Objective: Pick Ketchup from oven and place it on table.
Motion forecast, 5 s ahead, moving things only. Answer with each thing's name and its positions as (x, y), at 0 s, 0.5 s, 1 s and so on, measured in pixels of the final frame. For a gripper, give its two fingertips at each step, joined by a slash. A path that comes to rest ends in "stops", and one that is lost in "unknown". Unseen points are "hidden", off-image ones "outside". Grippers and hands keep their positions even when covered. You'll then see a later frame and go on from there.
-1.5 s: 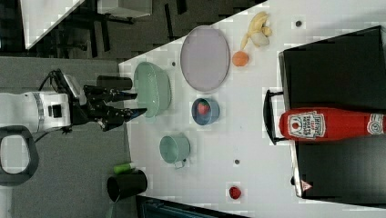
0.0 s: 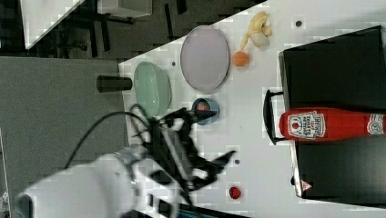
red plush ketchup bottle: (335, 124) (334, 124) (318, 122) (302, 119) (284, 117) (258, 116) (232, 114) (229, 115) (241, 117) (242, 115) (242, 114)
black two-finger gripper: (217, 113)/(235, 151) (297, 107)/(306, 152) (285, 110)/(291, 147) (273, 114)/(277, 142) (260, 116)/(261, 137) (237, 115)/(239, 135) (213, 114)/(216, 133) (213, 114)/(216, 132) (229, 116)/(231, 132) (197, 101)/(203, 124) (167, 96)/(175, 125)

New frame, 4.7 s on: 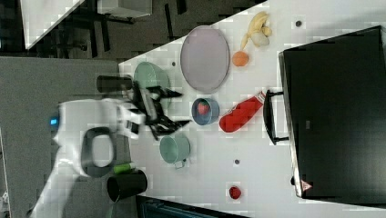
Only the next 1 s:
black two-finger gripper: (183, 95)/(191, 121) (154, 98)/(163, 128) (128, 101)/(136, 134)

